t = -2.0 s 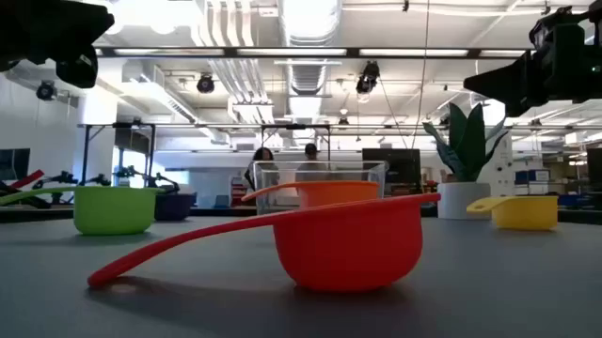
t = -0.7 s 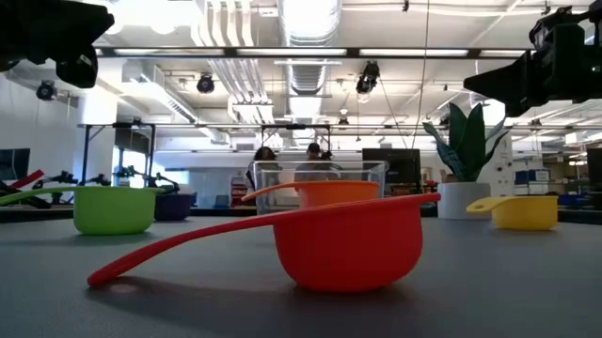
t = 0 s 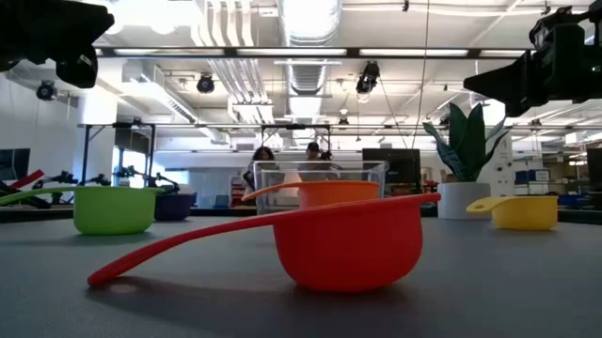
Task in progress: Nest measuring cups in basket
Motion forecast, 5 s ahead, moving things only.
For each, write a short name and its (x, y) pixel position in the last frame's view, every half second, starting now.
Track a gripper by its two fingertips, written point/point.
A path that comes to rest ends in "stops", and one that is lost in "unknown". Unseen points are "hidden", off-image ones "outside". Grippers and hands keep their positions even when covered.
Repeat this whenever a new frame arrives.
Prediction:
green measuring cup: (105, 208) (105, 208) (105, 208) (105, 208) (105, 208) (105, 208) (105, 208) (105, 208) (111, 201) (138, 188) (201, 115)
robot's left gripper: (112, 19)/(107, 15) (112, 19)/(107, 15) (112, 19)/(107, 14) (112, 19)/(107, 14) (123, 26)/(121, 22) (106, 70)/(96, 59) (58, 163)/(39, 159) (65, 198)/(51, 198) (64, 210)/(53, 215) (99, 178)/(99, 178) (167, 115)/(167, 115)

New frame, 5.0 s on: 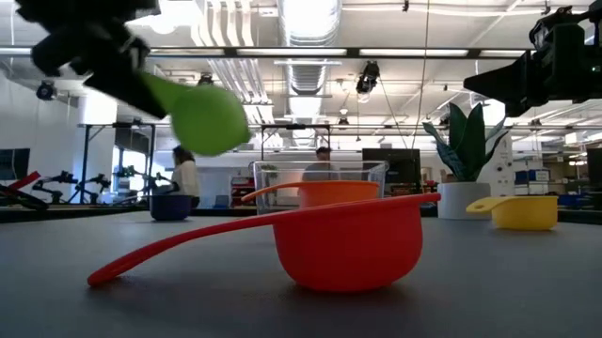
green measuring cup: (201, 115) (273, 118) (308, 130) (321, 131) (329, 142) (333, 169) (332, 185) (330, 200) stops
robot's left gripper: (167, 115)/(167, 115) (237, 116)/(237, 116) (272, 126)/(272, 126) (284, 130)/(284, 130) (291, 128)/(291, 129) (292, 139)/(296, 149) (273, 122)/(273, 137) (221, 105)/(221, 110) (166, 143)/(174, 140) (142, 176)/(156, 179) (135, 210)/(144, 216)

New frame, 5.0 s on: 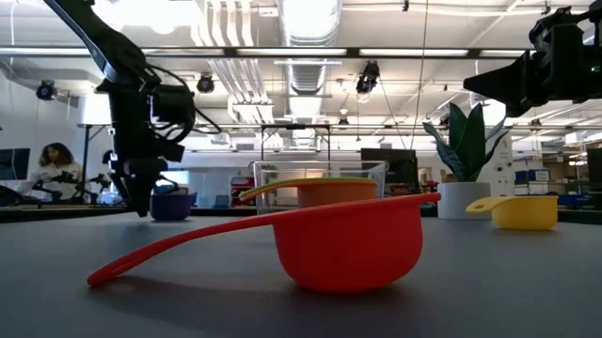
purple measuring cup: (167, 207) (172, 201) (187, 155) (220, 99) (254, 99) (287, 98) (298, 77) (315, 111) (331, 150) (333, 176) (336, 194)
robot's left gripper: (135, 210)/(144, 216) (146, 217)/(150, 218) (154, 180)/(157, 177) (198, 101)/(199, 93) (239, 129)/(240, 123) (260, 140)/(261, 133) (264, 123)/(265, 113) (281, 149)/(284, 140) (282, 184)/(287, 181) (281, 176)/(288, 170) (232, 109)/(235, 98)

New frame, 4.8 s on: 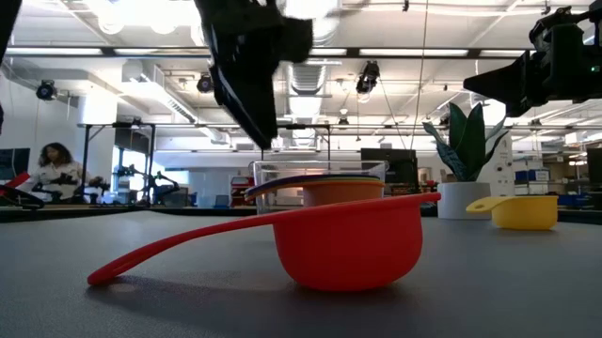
yellow measuring cup: (519, 211) (519, 211) (519, 211) (519, 211) (519, 211) (520, 211) (519, 211) (512, 210) (434, 161) (351, 121) (335, 154)
robot's left gripper: (265, 148)/(270, 139) (174, 71)/(158, 33) (130, 99)/(102, 59) (149, 95)/(125, 60) (152, 105)/(128, 73) (150, 108)/(126, 77) stops
robot's right gripper: (473, 94)/(473, 94) (473, 94)/(473, 94) (473, 92)/(473, 92) (478, 33)/(478, 34) (469, 139)/(469, 144) (505, 197)/(501, 198) (545, 187)/(532, 188) (546, 228)/(536, 221) (439, 147)/(439, 147) (348, 126)/(348, 126) (336, 145)/(335, 145)

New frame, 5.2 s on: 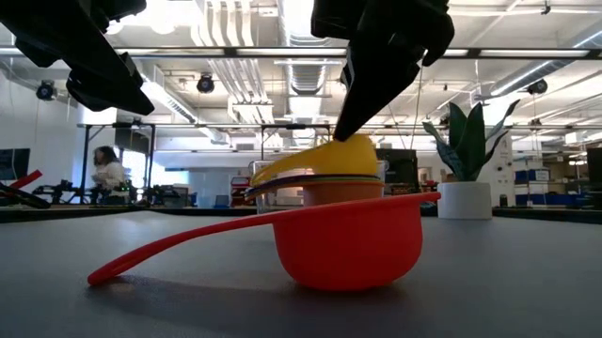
yellow measuring cup: (333, 163) (336, 190) stops
teal measuring cup: hidden hidden hidden hidden (591, 143) (422, 138) (342, 163) (340, 182) stops
red measuring cup: (325, 243) (325, 243) (325, 243) (325, 243) (325, 243) (325, 243) (325, 243) (325, 243) (325, 243) (327, 233) (332, 220)
robot's left gripper: (149, 111)/(127, 79) (149, 111)/(127, 79) (150, 109)/(126, 78) (153, 123)/(130, 93) (147, 139)/(123, 111) (152, 124)/(128, 92) (152, 119)/(127, 85) (165, 105)/(142, 67) (189, 147)/(136, 132) (221, 205)/(179, 225) (222, 234)/(179, 261)
robot's right gripper: (335, 142)/(334, 143) (437, 101)/(425, 109) outside outside outside (380, 129)/(380, 129) (345, 160)/(345, 160) (343, 152)/(345, 157) (339, 78)/(341, 85) (356, 33)/(357, 41) (378, 39)/(378, 45)

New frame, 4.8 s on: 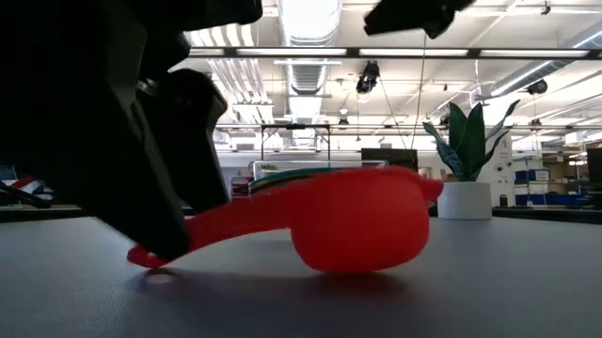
red measuring cup: (330, 219) (334, 222) (338, 225) (340, 219) (339, 201) (337, 183) stops
robot's left gripper: (224, 226)/(183, 249) (230, 251)/(197, 281) (225, 266)/(199, 285) (235, 228)/(221, 239) (274, 137)/(274, 138) (287, 160)/(291, 159) (255, 155)/(260, 156) outside outside outside outside
robot's right gripper: (368, 21)/(368, 28) (370, 23)/(371, 29) outside/(373, 2) outside outside outside outside outside outside outside outside

